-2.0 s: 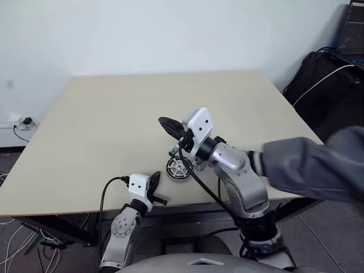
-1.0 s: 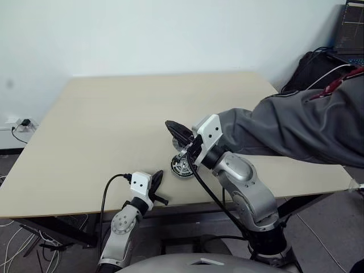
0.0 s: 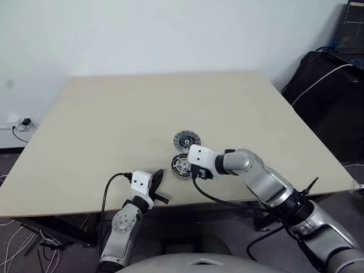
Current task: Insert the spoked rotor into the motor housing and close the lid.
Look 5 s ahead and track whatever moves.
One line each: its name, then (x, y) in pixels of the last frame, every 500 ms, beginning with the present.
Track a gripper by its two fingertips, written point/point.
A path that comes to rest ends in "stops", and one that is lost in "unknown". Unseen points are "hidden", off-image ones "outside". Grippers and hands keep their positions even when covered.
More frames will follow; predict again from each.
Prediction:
gray motor housing with hinged lid: (184, 155) (185, 155) (185, 155) (185, 155) (190, 159) (194, 163) (195, 165) (192, 163) (190, 163) stops
right gripper: (185, 165)/(187, 163) (184, 167)/(186, 164) (184, 167)/(185, 164) (183, 167)/(184, 164) (182, 169)/(184, 166) (182, 171)/(184, 168) (180, 170)/(182, 168) (177, 166)/(179, 164) (168, 143)/(170, 141) (203, 127)/(206, 126) (219, 134)/(222, 133)

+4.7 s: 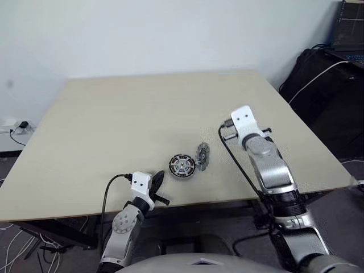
right gripper: (231, 126)/(234, 125) (211, 140)/(213, 138) (191, 153)/(193, 151) (180, 173)/(182, 170) (180, 146)/(181, 144) (184, 143)/(186, 142) (181, 151)/(184, 148) (178, 159)/(185, 152) (173, 167)/(187, 152) (173, 169)/(187, 154) (176, 169)/(187, 156)

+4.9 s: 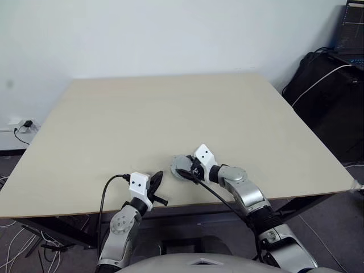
left gripper: (161, 171)/(163, 171) (162, 169)/(164, 169) (162, 171)/(164, 171) (163, 165)/(166, 166) (172, 152)/(174, 153) (178, 156)/(179, 157) (183, 159)/(184, 161) (187, 161)/(188, 163) (188, 161)/(189, 163) (187, 161)/(188, 163) (185, 161)/(186, 163)
right gripper: (176, 169)/(187, 156) (175, 168)/(187, 155) (175, 169)/(187, 155) (176, 170)/(187, 155) (175, 171)/(187, 157) (178, 173)/(192, 159) (181, 175)/(196, 160) (187, 178)/(202, 164) (192, 170)/(208, 169) (190, 167)/(200, 175) (190, 165)/(198, 176)

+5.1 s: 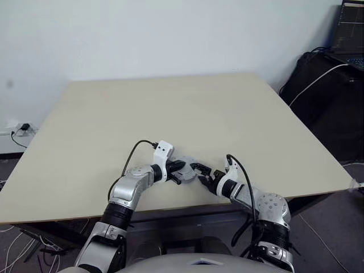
gray motor housing with hinged lid: (184, 169) (182, 169) (181, 168) (179, 168) (179, 168) (179, 168) (178, 165) (174, 159) (169, 156) (158, 172) (158, 171)
left gripper: (184, 162)/(185, 163) (182, 160)/(183, 162) (179, 159)/(181, 161) (177, 158)/(179, 160) (177, 158)/(179, 160) (173, 159)/(174, 160) (164, 160)/(166, 163) (160, 163)/(162, 168) (159, 165)/(161, 173) (161, 160)/(159, 175) (160, 162)/(159, 174)
right gripper: (191, 164)/(198, 177) (187, 163)/(194, 176) (183, 161)/(190, 176) (180, 160)/(187, 175) (183, 166)/(187, 174) (184, 167)/(188, 174) (184, 164)/(187, 172) (182, 159)/(185, 167) (179, 156)/(181, 165) (168, 169)/(171, 178) (168, 169)/(172, 178)

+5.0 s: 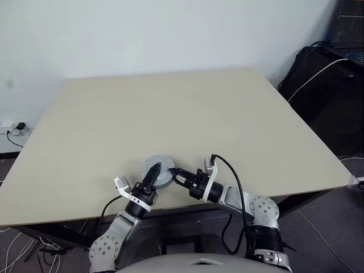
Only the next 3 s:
gray motor housing with hinged lid: (158, 171) (154, 164) (138, 142) (138, 143) (137, 148) (137, 152) (138, 152)
left gripper: (160, 162)/(159, 174) (156, 155)/(154, 167) (140, 134)/(140, 144) (140, 134)/(140, 145) (141, 136)/(140, 149) (135, 151)/(140, 160) (121, 166)/(140, 167)
right gripper: (168, 169)/(172, 178) (171, 161)/(179, 169) (176, 164)/(192, 160) (180, 165)/(198, 158) (180, 166)/(198, 158) (194, 167)/(214, 162) (214, 168)/(237, 167)

